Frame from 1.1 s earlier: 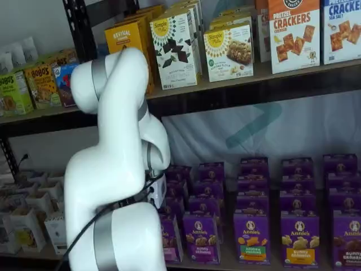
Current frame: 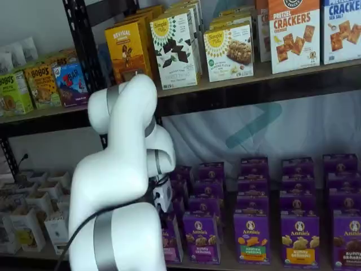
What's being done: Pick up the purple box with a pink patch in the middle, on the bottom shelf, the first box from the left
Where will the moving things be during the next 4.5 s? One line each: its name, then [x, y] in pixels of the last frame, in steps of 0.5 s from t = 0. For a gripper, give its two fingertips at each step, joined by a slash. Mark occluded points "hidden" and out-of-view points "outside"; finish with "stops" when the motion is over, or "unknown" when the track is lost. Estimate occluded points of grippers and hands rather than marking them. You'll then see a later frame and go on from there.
purple box with pink patch: [164, 239] [164, 239] [164, 239] [164, 239] [164, 239] [164, 240] [165, 242] [164, 242] [161, 242] [157, 242]
robot gripper: [163, 226]/[166, 215] [165, 230]/[169, 219] [166, 232]/[169, 221] [166, 234]/[169, 224] [167, 236]/[170, 226] [168, 235]/[170, 226] [168, 234]/[171, 226] [167, 233]/[169, 225] [162, 233]/[166, 225] [157, 234]/[160, 225]

